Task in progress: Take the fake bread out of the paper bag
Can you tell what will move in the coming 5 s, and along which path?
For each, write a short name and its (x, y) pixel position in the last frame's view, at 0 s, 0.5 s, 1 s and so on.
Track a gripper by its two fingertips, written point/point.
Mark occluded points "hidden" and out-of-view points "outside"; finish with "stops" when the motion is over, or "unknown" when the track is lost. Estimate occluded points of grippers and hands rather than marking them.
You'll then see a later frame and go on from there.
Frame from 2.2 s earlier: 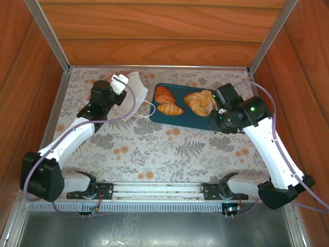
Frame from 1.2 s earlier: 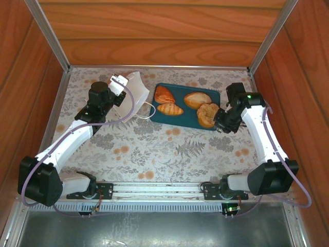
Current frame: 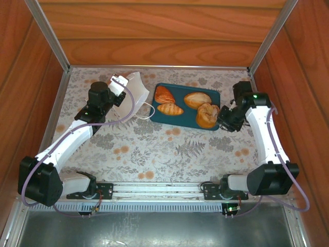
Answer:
white paper bag: (119, 96) (120, 97) (121, 98) (121, 98) (124, 97) (129, 95) (129, 97) (128, 103) (129, 101) stops
serving tongs: (220, 116) (197, 106) (160, 104) (140, 106) (134, 106) (132, 104) (134, 107) (138, 111) (136, 110) (134, 109) (133, 107)
robot's left gripper: (120, 83)/(120, 83) (121, 84)/(121, 84) (122, 84)/(122, 84) (124, 84)/(124, 84) (126, 85)/(126, 85) (129, 89)/(129, 89) (129, 96)/(129, 96) (133, 97)/(133, 97) (136, 97)/(136, 97) (135, 89)/(135, 89) (136, 92)/(136, 92)
robot's right gripper: (216, 124)/(222, 128) (202, 111)/(206, 113) (158, 112)/(161, 112) (140, 113)/(143, 113) (133, 116)/(136, 116) (132, 115)/(136, 115) (136, 120)/(141, 119) (142, 122)/(147, 120) (140, 122)/(146, 121) (138, 120)/(143, 119) (135, 120)/(141, 120)

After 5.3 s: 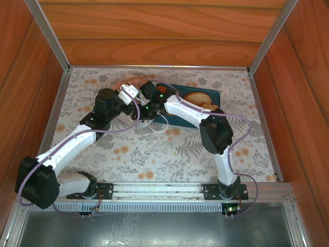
white paper bag: (132, 100) (130, 99) (129, 97) (127, 99) (126, 100) (125, 98) (126, 97) (127, 96) (126, 95) stops
serving tongs: (132, 107) (131, 106) (130, 106) (135, 108) (135, 108) (136, 110) (133, 108) (130, 105) (128, 104) (127, 103) (125, 101)
robot's right gripper: (133, 118)/(140, 118) (130, 115)/(136, 115) (133, 117)/(138, 117) (140, 115)/(144, 115) (141, 114)/(144, 114) (139, 119)/(143, 119) (135, 117)/(140, 118) (134, 117)/(141, 118) (131, 113)/(137, 114) stops

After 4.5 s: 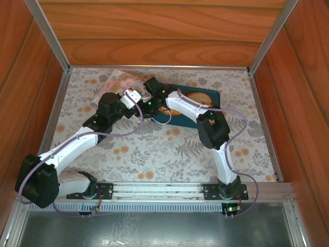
white paper bag: (125, 94) (124, 93) (126, 98) (125, 99) (123, 99) (118, 96) (116, 93) (122, 91) stops
serving tongs: (127, 103) (125, 101) (134, 108) (136, 108) (145, 109) (161, 107) (181, 110) (194, 116) (197, 114) (196, 113) (195, 112)
small yellow oval bread: hidden hidden hidden hidden (133, 101) (144, 95) (167, 98) (184, 108) (190, 111) stops
robot's left gripper: (137, 96)/(137, 96) (138, 96)/(138, 96) (136, 95)/(136, 95) (134, 96)/(134, 96) (129, 91)/(129, 91) (124, 84)/(124, 84) (118, 82)/(118, 82) (117, 79)/(117, 79) stops
robot's right gripper: (132, 116)/(138, 117) (132, 114)/(135, 115) (138, 119)/(141, 119) (140, 119)/(143, 120) (149, 117)/(153, 118) (162, 116)/(166, 116) (186, 120)/(191, 120) (200, 128)/(205, 128) (196, 125)/(201, 124) stops

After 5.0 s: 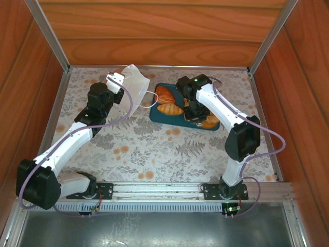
white paper bag: (124, 91) (124, 91) (124, 91) (117, 84) (116, 82) (129, 89) (132, 89) stops
serving tongs: (195, 112) (193, 111) (193, 111) (192, 118) (188, 125) (187, 123) (185, 122) (184, 123) (180, 139) (175, 145) (171, 148)
robot's left gripper: (116, 79)/(116, 79) (116, 79)/(116, 79) (116, 79)/(116, 79) (110, 76)/(110, 76) (102, 70)/(102, 70) (112, 74)/(112, 74) (113, 75)/(118, 71) (103, 76)/(115, 66) (89, 92)/(103, 83) (83, 96)/(100, 88) (83, 96)/(100, 89)
robot's right gripper: (195, 123)/(200, 122) (192, 122)/(198, 120) (192, 120)/(199, 118) (193, 122)/(197, 122) (185, 136)/(190, 135) (183, 133)/(188, 132) (181, 131)/(186, 131) (180, 133)/(184, 133) (180, 151)/(184, 150) (174, 160)/(181, 157) (167, 163)/(184, 157)

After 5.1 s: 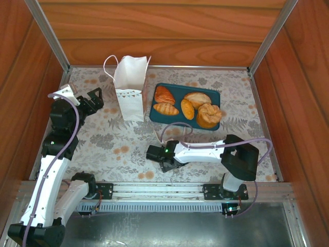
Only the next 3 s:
robot's left gripper: (82, 96)/(99, 89) (66, 99)/(87, 91) (63, 116)/(82, 106) (74, 114)/(93, 110) (81, 110)/(100, 109) (85, 108)/(103, 107) (85, 108)/(103, 107)
robot's right gripper: (168, 163)/(185, 157) (191, 126)/(213, 128) (233, 123)/(250, 135) (230, 117)/(246, 127) (225, 113)/(241, 122) (225, 114)/(242, 122) (221, 108)/(238, 114)

